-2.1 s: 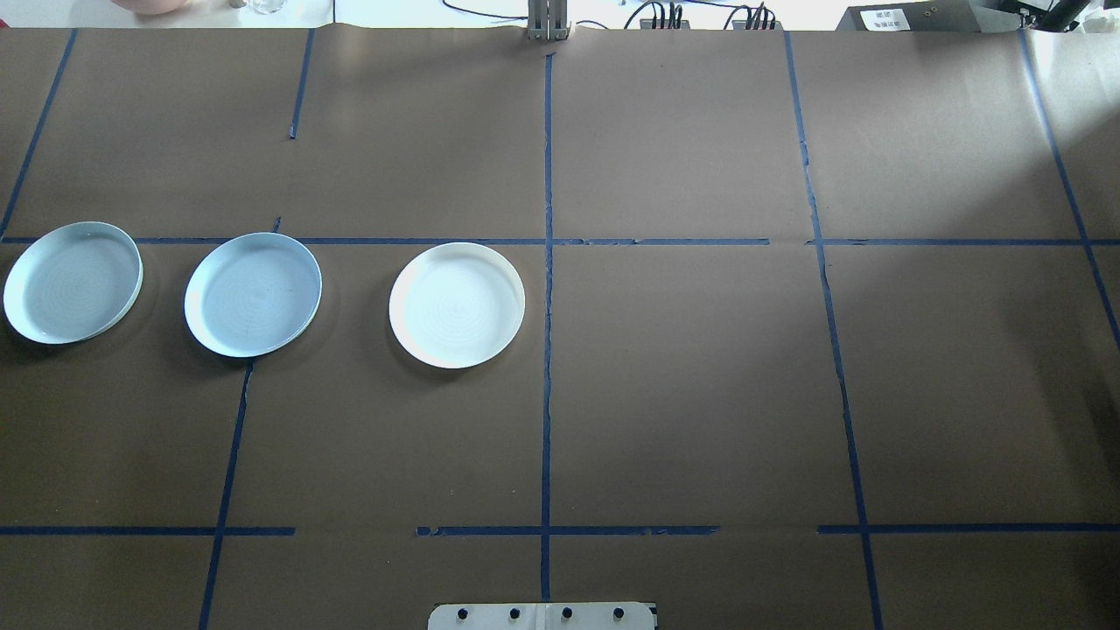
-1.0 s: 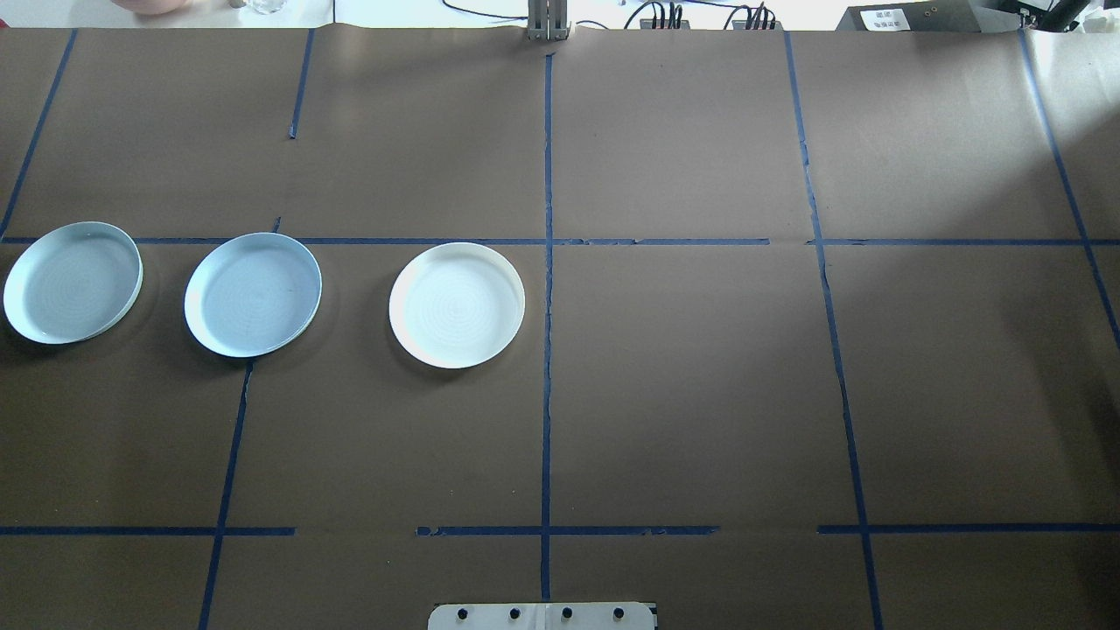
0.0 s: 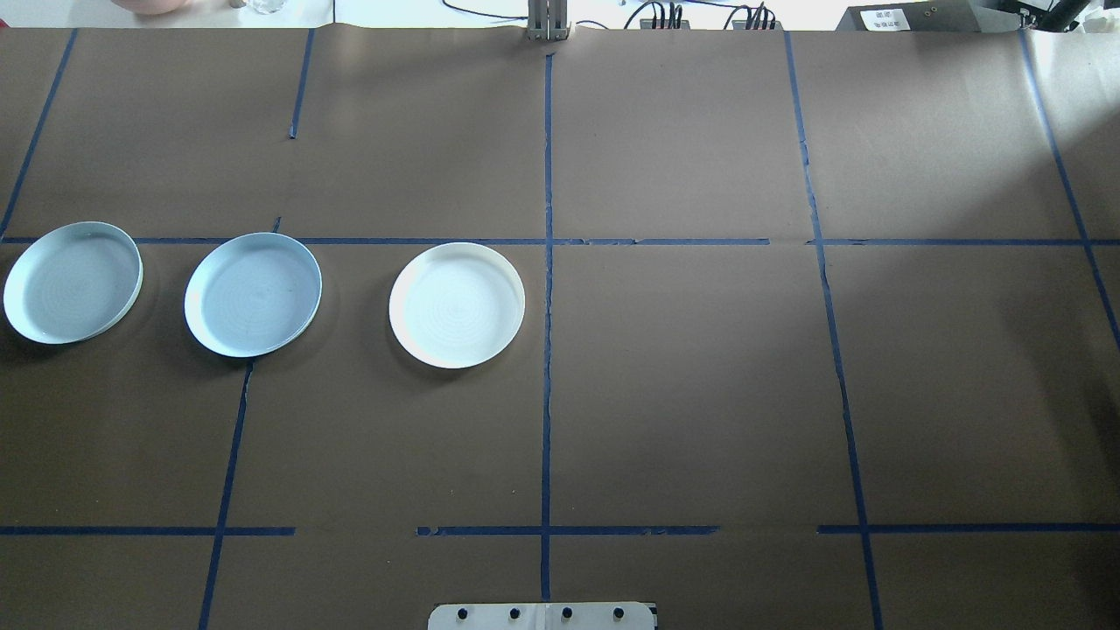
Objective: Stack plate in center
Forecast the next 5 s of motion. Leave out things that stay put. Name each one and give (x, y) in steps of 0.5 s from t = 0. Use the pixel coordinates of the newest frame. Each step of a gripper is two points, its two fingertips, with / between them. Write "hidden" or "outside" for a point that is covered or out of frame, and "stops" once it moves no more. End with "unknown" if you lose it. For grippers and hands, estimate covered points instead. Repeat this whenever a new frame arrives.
pale green-blue plate: (73, 282) (73, 282) (73, 282) (73, 282) (71, 280) (72, 266) (102, 263) (169, 278) (210, 278) (227, 274) (238, 276)
robot gripper: outside (23, 267)/(1, 274) (54, 284)/(7, 289) (39, 286)/(5, 290) (23, 283)/(11, 287) (15, 263)/(7, 267) (53, 261)/(44, 266) (123, 274)/(115, 280) (161, 275)/(154, 282) (177, 272)/(170, 279) (188, 274)/(180, 281)

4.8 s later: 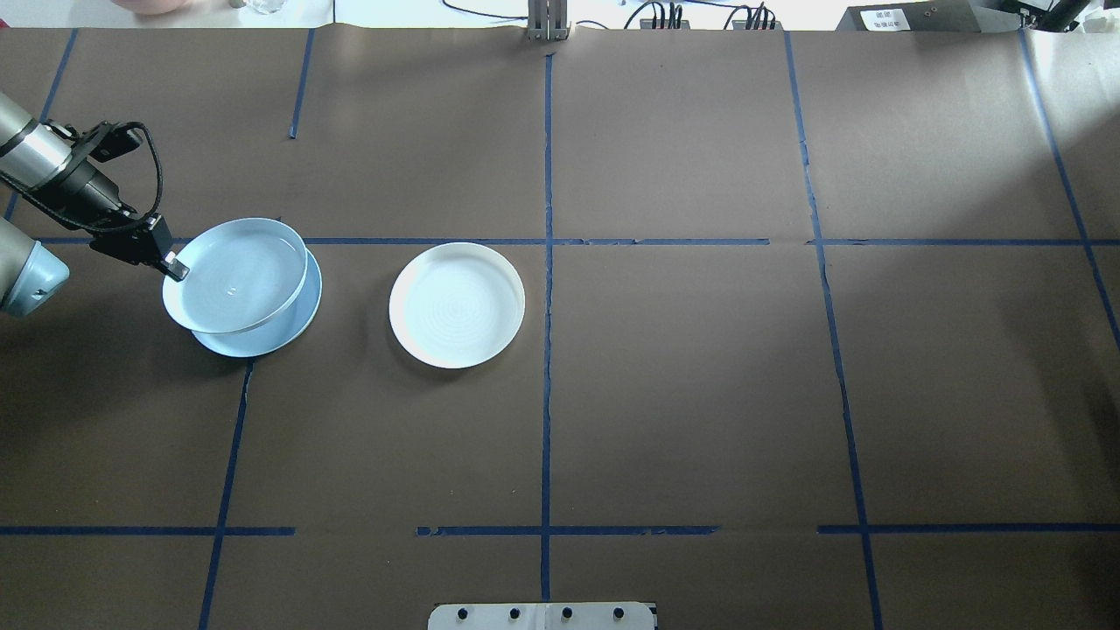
pale green-blue plate: (236, 275) (240, 277) (250, 290) stops
robot gripper: (185, 273)/(179, 280) (191, 274)/(182, 281) (199, 273)/(177, 282) (204, 262)/(161, 274) (226, 226)/(176, 244) (295, 233)/(241, 252) (364, 252)/(313, 276) (413, 282)/(362, 304) (427, 296)/(385, 314) (424, 304)/(398, 316) (417, 305)/(404, 314)

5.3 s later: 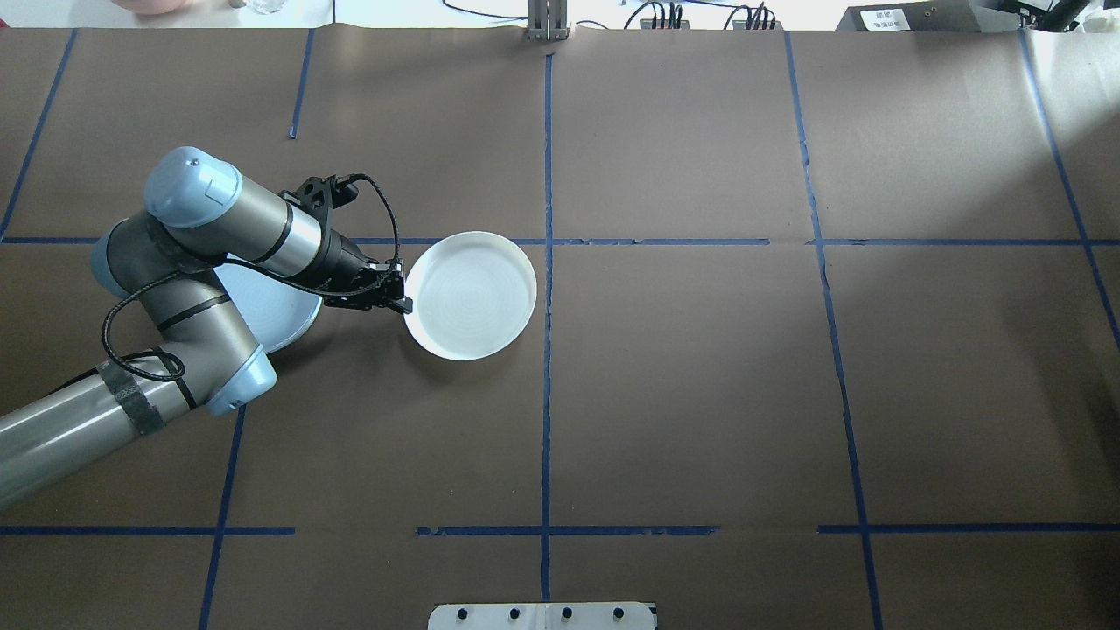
white plate: (471, 296) (410, 246) (316, 251) (272, 257) (249, 261) (247, 265) (244, 271) (248, 284) stops
robot gripper: (411, 304)/(406, 311) (349, 261)/(344, 268) (255, 262)/(249, 269) (210, 267)/(205, 274) (185, 271)/(180, 278) (185, 274)/(179, 281) (182, 279)/(177, 286) (185, 282)/(171, 292) (159, 267)/(118, 282) (110, 248)/(51, 263) outside

